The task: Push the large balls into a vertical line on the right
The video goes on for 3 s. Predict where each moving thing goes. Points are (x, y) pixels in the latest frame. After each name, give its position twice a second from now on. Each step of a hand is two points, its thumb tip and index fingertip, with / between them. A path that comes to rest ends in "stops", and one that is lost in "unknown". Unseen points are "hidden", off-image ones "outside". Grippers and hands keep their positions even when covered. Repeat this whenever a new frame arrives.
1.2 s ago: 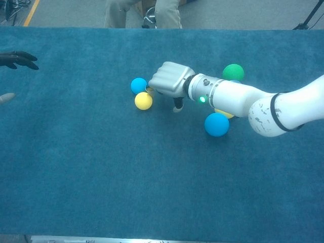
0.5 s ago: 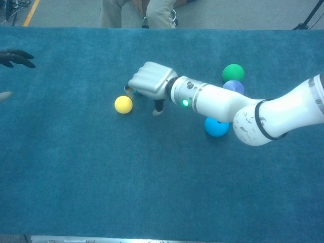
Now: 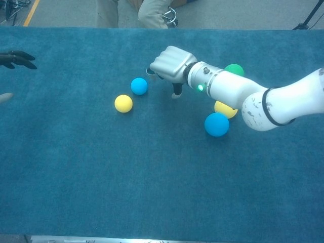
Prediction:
small blue ball: (139, 86) (133, 89) (123, 91) (117, 93) stops
left robot hand: (13, 95)/(36, 68) (5, 95)/(28, 67) (2, 94)/(24, 66) (0, 90)/(18, 62) (0, 85)/(12, 57) outside outside
right robot hand: (173, 97)/(154, 79) (163, 103)/(142, 86) (154, 107)/(133, 90) (156, 102)/(135, 84) (193, 78)/(175, 53) (271, 57)/(259, 23) outside

